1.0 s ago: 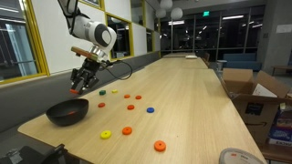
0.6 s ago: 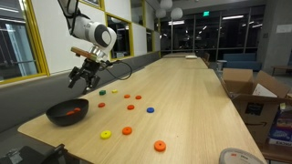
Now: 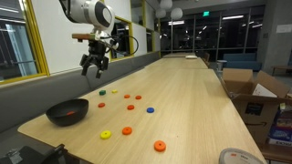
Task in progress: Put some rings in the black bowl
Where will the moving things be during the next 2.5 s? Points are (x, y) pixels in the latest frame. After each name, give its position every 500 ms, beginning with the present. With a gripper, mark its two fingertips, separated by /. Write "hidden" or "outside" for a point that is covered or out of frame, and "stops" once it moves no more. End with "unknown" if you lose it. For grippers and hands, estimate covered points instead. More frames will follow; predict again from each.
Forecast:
gripper: (98, 78)/(85, 76) (96, 56)/(83, 58) (83, 45)/(68, 49) (81, 33)/(57, 42) (83, 28)/(60, 36) (83, 31)/(62, 36)

